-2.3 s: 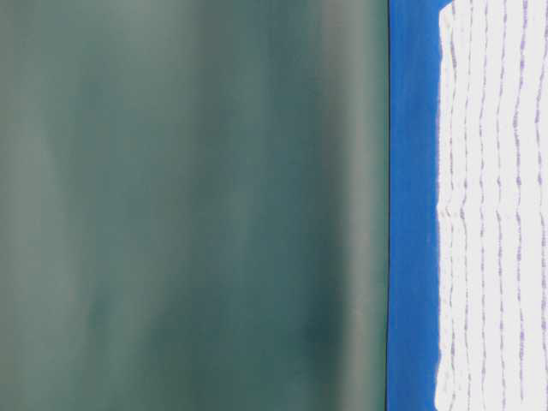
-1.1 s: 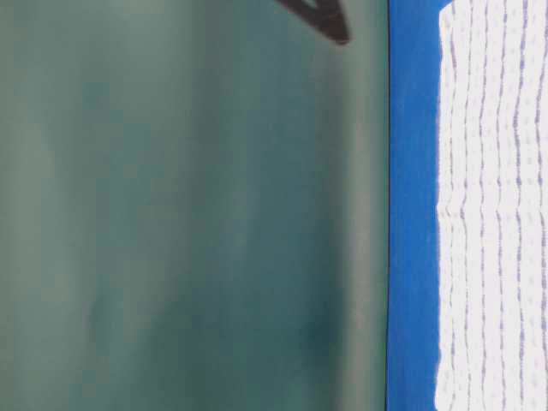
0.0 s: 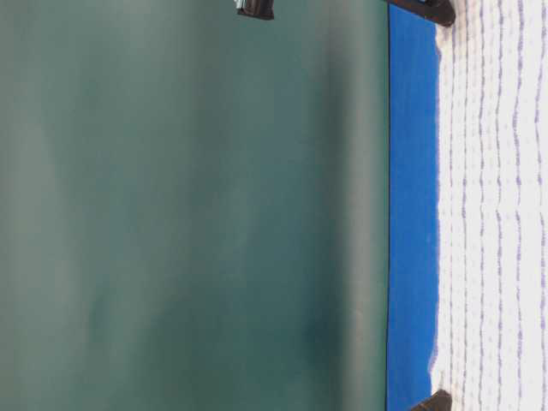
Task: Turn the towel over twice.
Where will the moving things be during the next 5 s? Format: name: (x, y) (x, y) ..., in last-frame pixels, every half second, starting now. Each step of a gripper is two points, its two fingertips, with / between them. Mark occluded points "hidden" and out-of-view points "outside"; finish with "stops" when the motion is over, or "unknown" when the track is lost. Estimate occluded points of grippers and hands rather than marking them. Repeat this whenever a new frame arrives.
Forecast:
blue-striped white towel: (501, 208) (495, 210) (454, 210) (395, 211) (336, 213) (326, 212) (410, 208) (482, 206) (490, 208) (498, 210) (503, 211)
left gripper: (445, 393)/(450, 399) (421, 390)/(426, 396) (308, 356)/(314, 359) (249, 365)/(256, 368) (190, 374)/(198, 378) (185, 391)/(193, 394) (235, 408)/(242, 409) outside outside outside outside
right gripper: (447, 25)/(453, 21) (433, 33)/(439, 29) (342, 65)/(348, 61) (273, 59)/(280, 55) (204, 53)/(212, 49) (186, 38)/(194, 34) (226, 21)/(235, 18) outside outside outside outside

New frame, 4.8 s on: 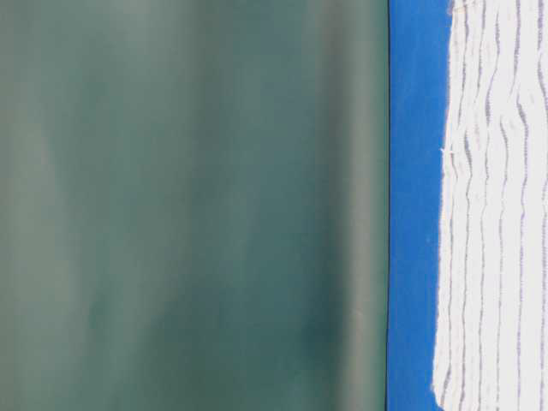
blue-striped white towel: (503, 211) (503, 211) (503, 211) (503, 211) (503, 211) (503, 211) (489, 211) (452, 210) (414, 210) (364, 209) (325, 208)
left gripper: outside outside outside outside outside outside (425, 355)/(432, 361) (361, 343)/(368, 348) (297, 332)/(303, 335) (232, 317)/(238, 320) (196, 326)/(204, 330)
right gripper: outside outside outside outside outside outside (434, 42)/(442, 37) (374, 55)/(381, 50) (313, 68)/(319, 63) (244, 80)/(250, 76) (202, 68)/(209, 64)

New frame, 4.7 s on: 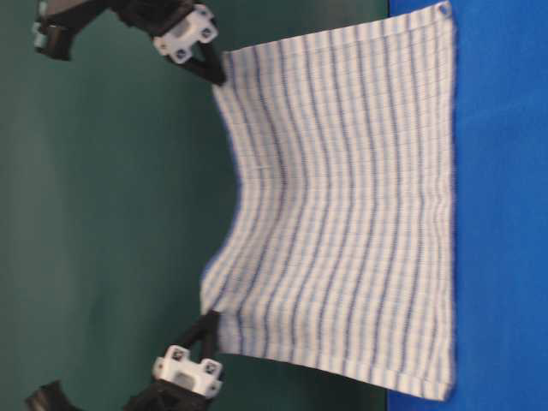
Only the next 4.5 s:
blue-striped white towel: (341, 208) (318, 208) (306, 208) (386, 208) (470, 206) (505, 208) stops
left gripper: (211, 312)/(218, 315) (190, 333)/(198, 336) (181, 355)/(189, 359) (237, 376)/(247, 381) outside outside outside outside outside outside
right gripper: (218, 84)/(224, 80) (195, 61)/(201, 57) (182, 36)/(189, 32) (230, 11)/(237, 8) outside outside outside outside outside outside

